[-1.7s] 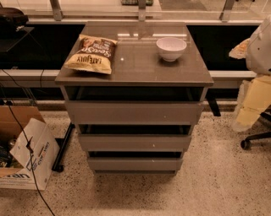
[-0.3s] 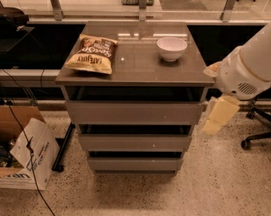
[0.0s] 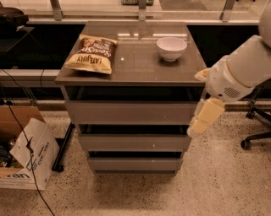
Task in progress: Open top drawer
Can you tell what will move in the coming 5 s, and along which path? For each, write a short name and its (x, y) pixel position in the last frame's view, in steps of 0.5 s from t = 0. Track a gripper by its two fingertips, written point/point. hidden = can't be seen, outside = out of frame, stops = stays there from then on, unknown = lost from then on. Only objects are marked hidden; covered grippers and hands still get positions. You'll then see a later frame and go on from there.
robot gripper: (191, 134)/(196, 76) (185, 135)/(193, 80) (178, 135)/(191, 83) (171, 134)/(187, 87) (168, 132)/(182, 92) (167, 130)/(180, 97) (167, 130)/(179, 100) (168, 129)/(179, 104) (171, 124)/(178, 109) (174, 117)/(177, 112) (174, 117)/(177, 112)

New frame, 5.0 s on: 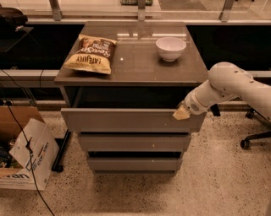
robot gripper: (174, 117)/(177, 112) (174, 117)/(176, 112) (172, 122)/(177, 110) (168, 129)/(178, 106) (167, 134)/(178, 107) (167, 135)/(177, 110) (168, 131)/(175, 116) (170, 128)/(173, 121) (168, 130)/(171, 120) (168, 137)/(172, 119) (172, 152)/(176, 119)

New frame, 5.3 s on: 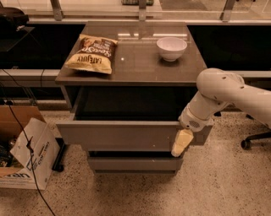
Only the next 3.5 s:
grey drawer: (134, 118) (134, 124) (133, 128) (134, 129) (134, 131) (134, 132) (134, 133) (134, 134)
robot gripper: (175, 155)/(177, 124) (177, 149)/(177, 135) (177, 151)/(177, 143) (180, 159)/(180, 141) (185, 172)/(185, 134) (190, 183)/(188, 143) (192, 187)/(190, 147) (194, 190)/(191, 150)

